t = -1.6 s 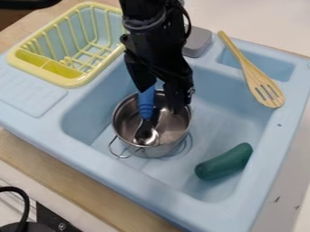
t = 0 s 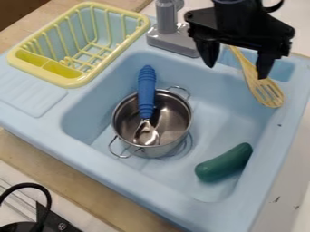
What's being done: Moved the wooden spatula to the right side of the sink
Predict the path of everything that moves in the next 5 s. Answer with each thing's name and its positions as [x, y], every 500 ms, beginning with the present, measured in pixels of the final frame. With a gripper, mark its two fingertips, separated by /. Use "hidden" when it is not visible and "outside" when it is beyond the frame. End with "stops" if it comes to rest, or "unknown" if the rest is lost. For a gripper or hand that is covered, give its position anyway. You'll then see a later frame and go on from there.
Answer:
wooden slotted spatula: [256, 77] [256, 77] [256, 77] [254, 77] [247, 77] [238, 74] [223, 72] [178, 81] [135, 67] [116, 40] [90, 37]
black robot gripper: [211, 67]/[262, 79] [213, 57]/[261, 66] [222, 61]/[268, 70] [228, 66]/[268, 75] [236, 68]/[259, 75] [233, 65]/[252, 70] [217, 64]/[238, 68] [170, 72]/[192, 75] [127, 61]/[148, 64] [111, 35]/[130, 40] [84, 32]/[103, 36]

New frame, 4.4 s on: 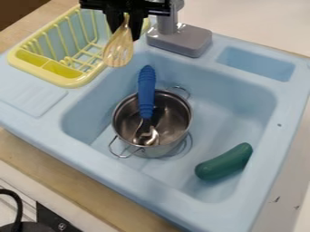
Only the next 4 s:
wooden slotted spatula: [121, 41] [95, 37] [71, 43] [63, 59] stops
black robot gripper: [116, 35]/[135, 41] [90, 33]/[108, 37] [63, 40]/[82, 44] [55, 56]/[73, 57] [51, 58]/[78, 57] [50, 57]/[89, 55] [52, 57]/[95, 52] [63, 48]/[106, 45] [73, 38]/[117, 37]

